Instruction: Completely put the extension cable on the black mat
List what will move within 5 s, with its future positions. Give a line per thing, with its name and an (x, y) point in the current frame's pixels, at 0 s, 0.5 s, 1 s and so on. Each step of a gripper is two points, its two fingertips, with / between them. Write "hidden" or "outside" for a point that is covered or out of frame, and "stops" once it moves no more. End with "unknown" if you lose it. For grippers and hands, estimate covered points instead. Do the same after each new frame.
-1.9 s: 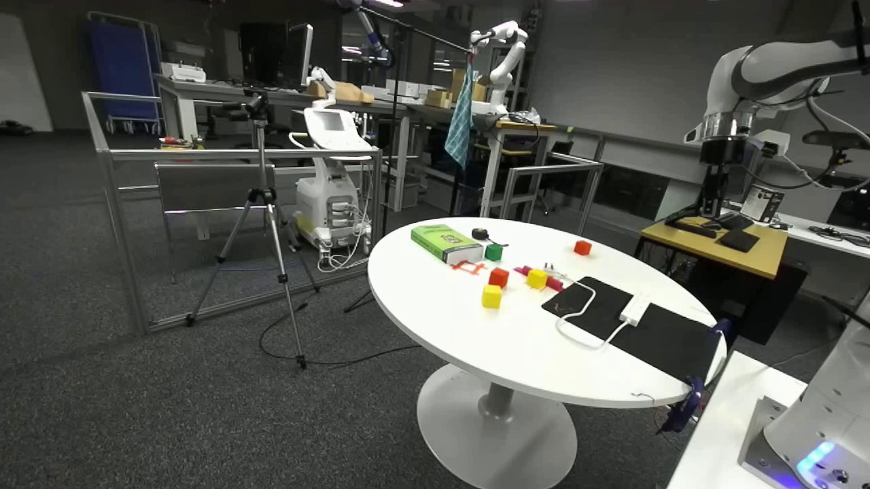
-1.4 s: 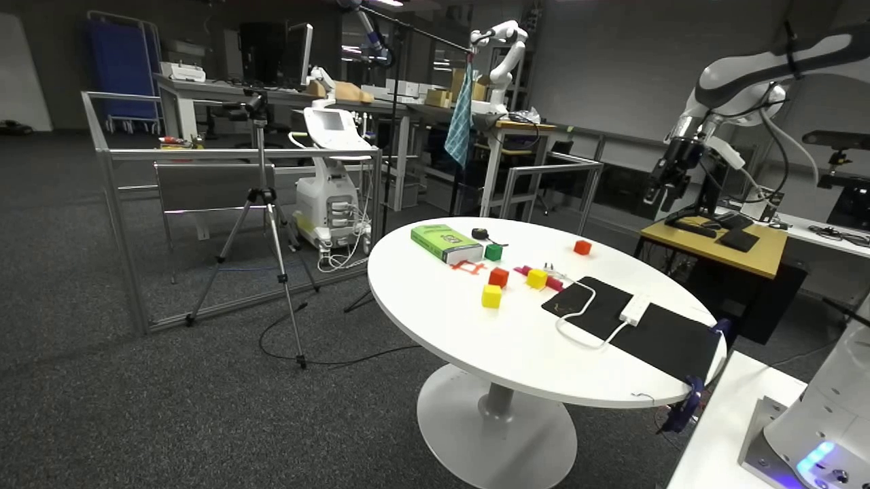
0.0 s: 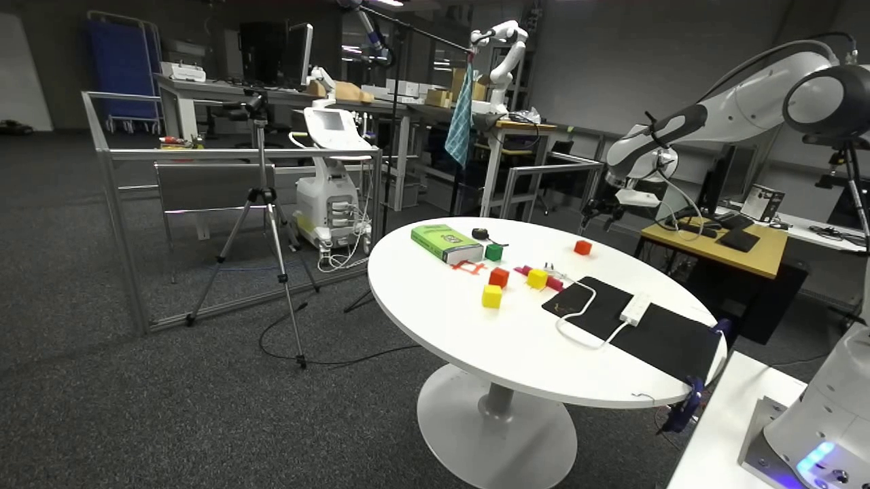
gripper: (605, 230)/(585, 229) (587, 238)/(571, 235) (581, 242)/(566, 241) (582, 245)/(566, 243) (579, 258)/(565, 260) (574, 269)/(561, 276) (572, 272)/(561, 279) (567, 276)/(563, 278) (568, 274)/(567, 275) (587, 252)/(585, 252) (619, 249)/(617, 249)

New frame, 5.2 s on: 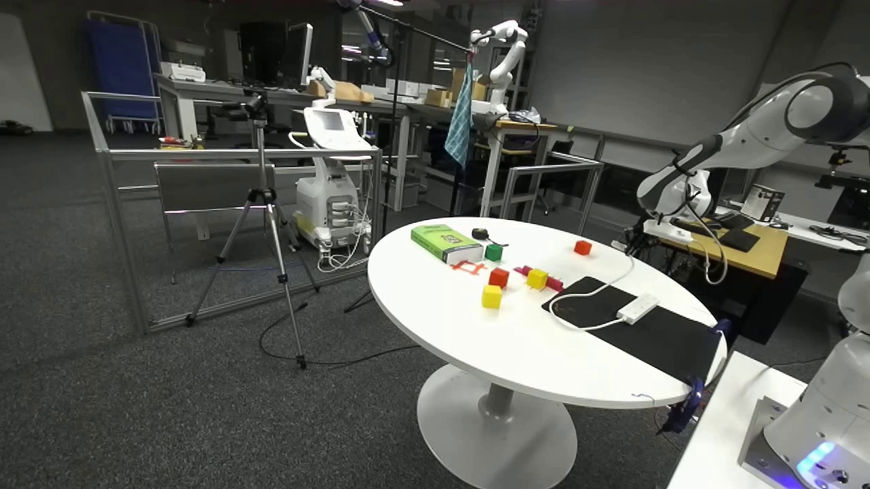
gripper: (630, 255)/(628, 254) (653, 266)/(650, 265) (654, 281)/(652, 280) (662, 289)/(660, 287) (672, 300)/(660, 293) (678, 293)/(651, 280) (666, 269)/(640, 257) (650, 262)/(627, 248) (661, 255)/(640, 247) (675, 241)/(656, 237) (695, 237)/(677, 234)

